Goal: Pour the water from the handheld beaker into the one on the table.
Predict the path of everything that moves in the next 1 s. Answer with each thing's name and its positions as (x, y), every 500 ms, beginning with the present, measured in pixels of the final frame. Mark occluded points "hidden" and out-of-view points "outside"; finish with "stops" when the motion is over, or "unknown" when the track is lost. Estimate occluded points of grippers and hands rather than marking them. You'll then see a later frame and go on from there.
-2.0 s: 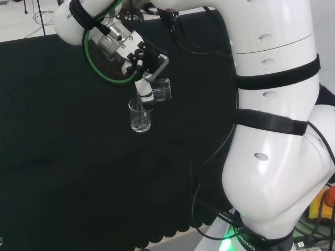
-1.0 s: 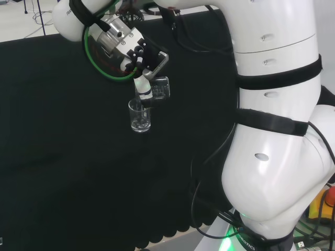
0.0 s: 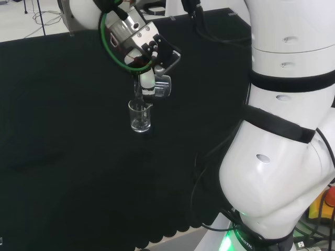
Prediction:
clear glass beaker: (153, 86) (154, 80) (156, 75)
robot's hand: (147, 95) (145, 90) (147, 82)

